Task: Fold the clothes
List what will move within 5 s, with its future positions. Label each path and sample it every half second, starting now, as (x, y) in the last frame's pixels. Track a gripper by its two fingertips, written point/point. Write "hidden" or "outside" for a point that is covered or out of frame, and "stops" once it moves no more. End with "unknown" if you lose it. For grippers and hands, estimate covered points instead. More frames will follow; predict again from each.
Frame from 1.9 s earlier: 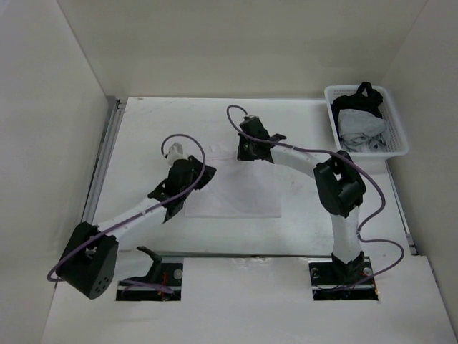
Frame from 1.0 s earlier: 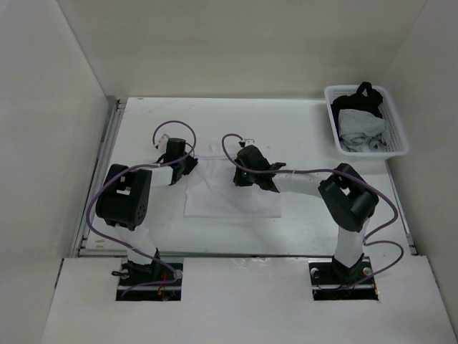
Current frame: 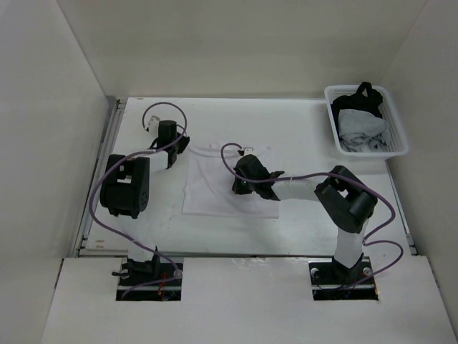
robot's left gripper: (187, 139)/(188, 138) (207, 162)/(208, 161) (217, 183)/(218, 182) (214, 188)/(216, 187) (207, 176)/(208, 175) (205, 159)/(206, 159) (209, 153)/(209, 152) (194, 138)/(194, 137) (185, 187)/(187, 185) (174, 219)/(180, 213) (180, 215)/(184, 211)
robot's right gripper: (233, 188)/(233, 188) (234, 189)/(234, 189) (226, 164)/(226, 164) (228, 156)/(228, 156) (235, 152)/(235, 152) (228, 189)/(228, 189) (227, 188)/(227, 188) (227, 188)/(227, 188) (244, 186)/(245, 186) (275, 213)/(284, 215) (270, 216)/(276, 218)

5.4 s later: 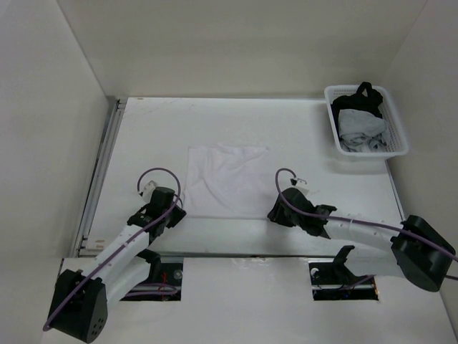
white tank top: (230, 182) (230, 182) (230, 182) (227, 185) (218, 193) (223, 201) (226, 201) (219, 184) (221, 216) (222, 211) (223, 195)
robot's left gripper: (181, 214)/(184, 212) (182, 215)/(184, 212) (184, 211)/(185, 210) (165, 167)/(166, 167) (136, 155)/(137, 154) (151, 180)/(152, 179) (166, 164)/(167, 164) (145, 158)/(146, 157) (152, 165)/(153, 164) (186, 171)/(187, 170) (183, 144)/(183, 144)
robot's right gripper: (268, 215)/(274, 217) (274, 216)/(277, 217) (274, 214)/(274, 214) (284, 181)/(284, 181) (294, 173)/(294, 173) (282, 196)/(282, 196) (288, 178)/(288, 178) (281, 189)/(281, 189) (281, 182)/(281, 182) (266, 187)/(266, 187) (260, 149)/(260, 149)

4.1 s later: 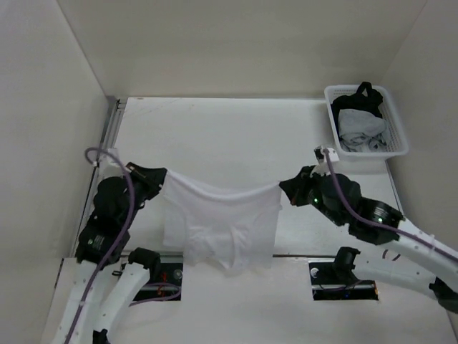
white tank top: (222, 224) (222, 208) (223, 191) (223, 179) (221, 185) (220, 193) (221, 196) stops
robot's left gripper: (165, 169)/(166, 168) (187, 160)/(188, 159) (183, 145)/(184, 144) (184, 139)/(185, 138) (168, 159)/(168, 158) (162, 178)/(163, 177) (166, 198)/(167, 196) (158, 205)/(160, 202) (183, 189)/(187, 186) (215, 204)/(218, 202) (217, 198)/(221, 196)
robot's right gripper: (279, 182)/(279, 182) (265, 177)/(265, 177) (260, 146)/(260, 146) (267, 142)/(267, 142) (266, 162)/(266, 162) (270, 186)/(270, 186) (272, 198)/(272, 198) (272, 205)/(272, 205) (254, 192)/(254, 192) (242, 210)/(242, 210) (264, 189)/(271, 191)

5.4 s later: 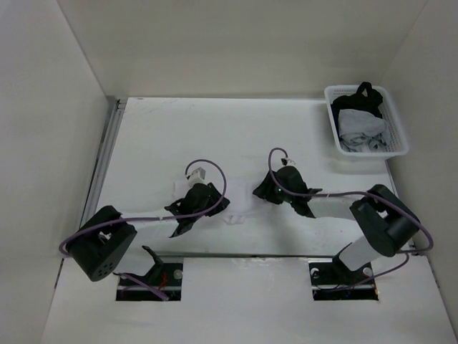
white tank top: (222, 200) (225, 200) (233, 201) (230, 201) (227, 200) (226, 201) (226, 201) (222, 195) (219, 189) (201, 172) (150, 134)
robot's left gripper: (225, 202)/(228, 200) (239, 202)/(243, 200) (233, 195)/(237, 194) (197, 190)/(200, 188) (196, 195)/(199, 193) (203, 196)/(206, 194) (221, 183)/(224, 182) (204, 174)/(206, 172) (230, 179)/(231, 178) (209, 168)/(210, 167) (142, 126)/(142, 125)
robot's right gripper: (254, 193)/(261, 195) (266, 197)/(266, 197) (269, 190)/(269, 190) (236, 188)/(236, 188) (220, 186)/(221, 186) (217, 182)/(217, 183) (246, 198)/(246, 198) (243, 206)/(243, 206) (252, 198)/(252, 198) (266, 192)/(266, 192) (268, 194)/(268, 194)

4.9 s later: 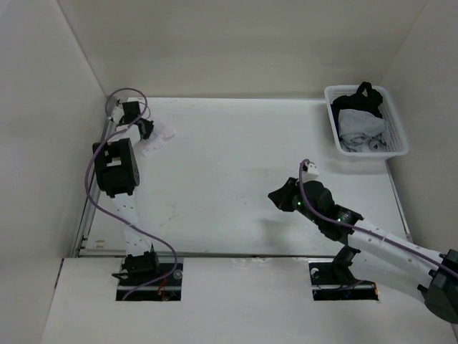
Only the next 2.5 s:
white tank top: (153, 135) (135, 128) (137, 128) (136, 128) (134, 125) (131, 123)
robot's left gripper: (152, 130)/(152, 129) (117, 118)/(117, 117) (132, 106)/(133, 105) (133, 129)/(134, 128) (130, 115)/(130, 114) (134, 97)/(140, 89)
robot's right gripper: (268, 194)/(268, 194) (266, 189)/(266, 189) (258, 192)/(258, 192) (263, 186)/(263, 186) (267, 183)/(267, 183) (255, 190)/(256, 190)

